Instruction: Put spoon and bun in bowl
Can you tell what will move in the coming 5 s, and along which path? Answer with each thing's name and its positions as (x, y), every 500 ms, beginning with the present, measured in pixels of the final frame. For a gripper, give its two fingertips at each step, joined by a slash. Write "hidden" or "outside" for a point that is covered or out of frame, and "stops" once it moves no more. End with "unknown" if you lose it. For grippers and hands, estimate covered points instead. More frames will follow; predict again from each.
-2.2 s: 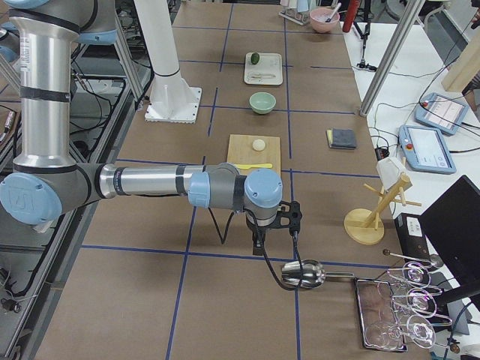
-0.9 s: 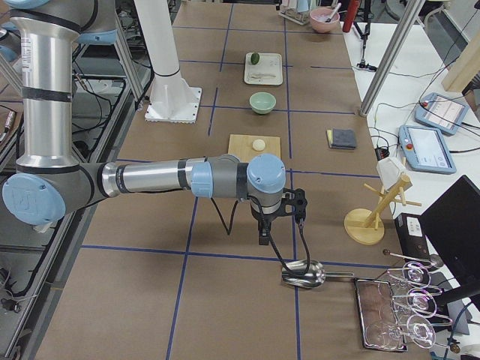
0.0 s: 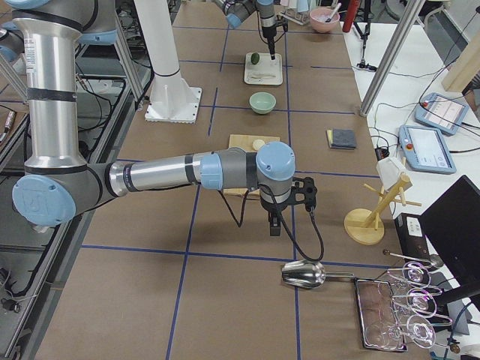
white spoon: (263, 76) (263, 76) (263, 76) (263, 76) (263, 76) (263, 73) (264, 71) (265, 68) (271, 72) (271, 80) (269, 89)
robot's left gripper: (272, 52)/(273, 60) (268, 67)/(269, 75) (268, 71)/(269, 78) (268, 71)/(269, 78) (268, 73)/(268, 78) (266, 75)/(266, 78) (263, 72)/(264, 74) (269, 68)/(270, 69) (276, 71)/(277, 72) (278, 82)/(279, 83) (273, 92)/(274, 93)
robot's right gripper: (274, 203)/(275, 230) (274, 200)/(275, 227) (275, 197)/(276, 224) (275, 196)/(276, 223) (275, 196)/(276, 223) (275, 195)/(276, 222) (275, 194)/(276, 221) (276, 169)/(275, 193) (272, 150)/(269, 170) (267, 135)/(265, 152) (262, 129)/(260, 146)

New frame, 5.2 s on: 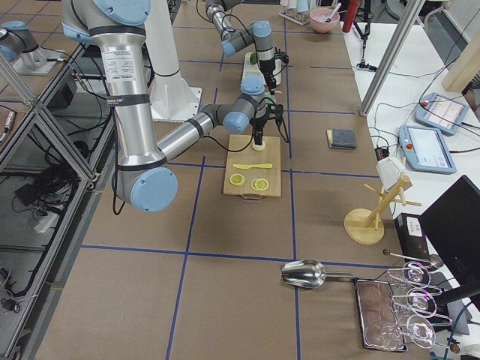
round white bun: (259, 145) (259, 145) (259, 145) (259, 145) (259, 133) (261, 115) (265, 100) (265, 99) (261, 106) stops
robot's left gripper: (272, 93)/(273, 94) (271, 86)/(276, 92) (274, 73)/(280, 79) (280, 56)/(284, 63) (290, 39)/(292, 47) (300, 16)/(298, 26) outside/(296, 11) outside/(293, 6) outside/(292, 2) outside outside
robot's right gripper: (262, 128)/(260, 144) (259, 130)/(258, 145) (261, 137)/(259, 151) (261, 142)/(260, 149) (260, 136)/(260, 138) (263, 105)/(262, 107) (266, 96)/(266, 97) (269, 92)/(269, 93) (268, 85)/(268, 95) (270, 80)/(270, 93) (285, 98)/(288, 113)

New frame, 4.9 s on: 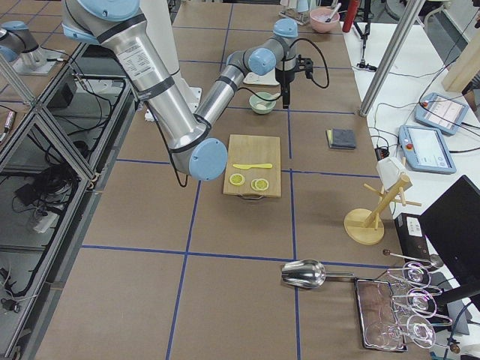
robot's right gripper: (283, 95)/(285, 109) (293, 135)/(299, 154) (288, 192)/(296, 217) (270, 229)/(275, 257) (272, 233)/(275, 261) (277, 230)/(277, 258) (278, 226)/(278, 253) stops

